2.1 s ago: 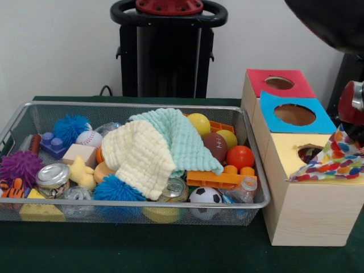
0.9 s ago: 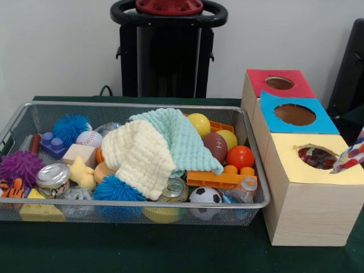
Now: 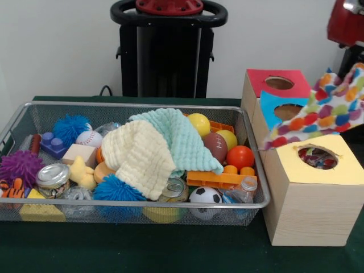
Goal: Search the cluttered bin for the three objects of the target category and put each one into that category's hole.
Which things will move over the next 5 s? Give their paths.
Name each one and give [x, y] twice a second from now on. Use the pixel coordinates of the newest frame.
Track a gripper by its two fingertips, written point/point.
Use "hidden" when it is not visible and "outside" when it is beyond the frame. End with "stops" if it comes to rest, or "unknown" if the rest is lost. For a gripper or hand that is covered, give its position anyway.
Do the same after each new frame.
polka-dot wrapper: [325, 110] [260, 98] [190, 100] [189, 114] [227, 126] [227, 126] [200, 138] [193, 185] stops
gripper: [328, 92]/[328, 92] [258, 81]/[258, 81] [194, 86]/[194, 86] [199, 101]/[199, 101] [234, 109]/[234, 109] [229, 110]/[229, 110] [202, 125]/[202, 125] [205, 133]/[184, 126] [206, 134]/[185, 127] [222, 180]/[198, 175] [233, 189]/[208, 184]

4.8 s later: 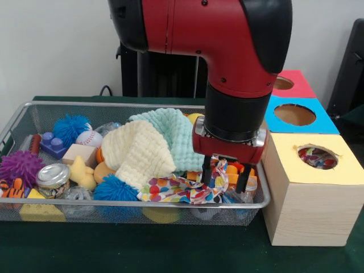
polka-dot wrapper: [192, 186] [192, 186] [192, 186] [190, 186] [188, 186] [189, 187] [187, 190] [188, 187] [191, 185] [196, 185] [213, 181]
gripper: [231, 189]/[206, 185] [234, 184]/[210, 179] [227, 181]/[203, 176] [218, 182]/[195, 177] [213, 184]/[191, 179] [212, 186]/[191, 181] [203, 185]/[203, 185] [204, 177]/[204, 177] [206, 175]/[206, 175] [214, 176]/[214, 176] [235, 168]/[235, 168]

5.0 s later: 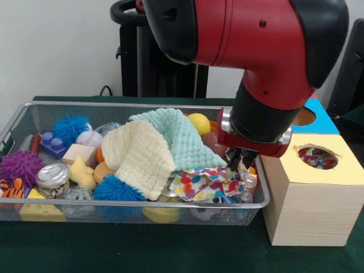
polka-dot wrapper: [213, 181] [232, 171] [260, 156] [299, 137] [322, 130] [329, 132] [337, 136] [350, 140] [352, 143] [354, 145] [358, 145]
gripper: [235, 168]/[235, 168] [250, 161]/[250, 161] [275, 143]/[275, 143] [318, 120]/[318, 120] [346, 113]/[346, 113] [346, 118]/[346, 118] [359, 134]/[359, 134] outside outside outside outside

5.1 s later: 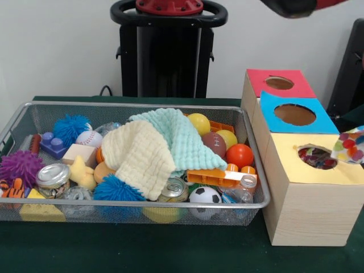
polka-dot wrapper: [358, 145] [336, 127] [317, 126] [332, 125] [349, 128] [355, 145] [345, 153] [338, 151] [334, 144] [334, 142] [337, 135]
gripper: outside [360, 107]/[360, 107] [335, 110]/[335, 110] [353, 109]/[353, 109] outside outside outside outside [358, 121]/[358, 121] [357, 120]/[357, 120] [358, 113]/[358, 113]

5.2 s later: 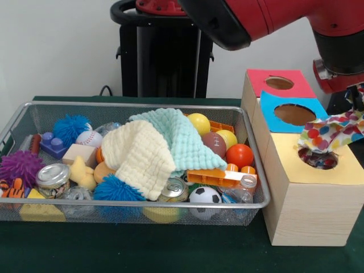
polka-dot wrapper: [338, 130] [351, 137] [358, 147] [358, 148] [358, 148] [357, 149] [356, 147] [341, 145] [315, 148] [307, 148] [307, 148]
gripper: [362, 108]/[362, 108] outside outside outside outside outside outside [346, 128]/[346, 128] [302, 137]/[302, 137] [281, 138]/[281, 138] [279, 143]/[279, 143]

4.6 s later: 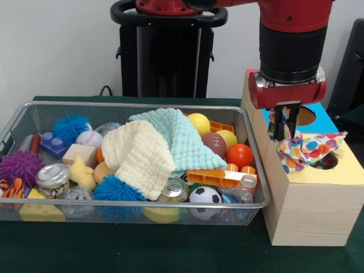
polka-dot wrapper: [304, 148] [308, 149] [313, 148] [320, 144] [319, 145] [315, 151] [315, 153] [314, 153] [315, 152] [315, 153] [317, 156]
gripper: [280, 140]/[280, 140] [281, 143]/[281, 143] [298, 140]/[298, 140] [314, 138]/[314, 138] [314, 141]/[314, 141] [310, 158]/[310, 158] [307, 162]/[307, 162] [305, 162]/[305, 162] [303, 158]/[303, 158] [303, 158]/[303, 158] [305, 160]/[305, 160]

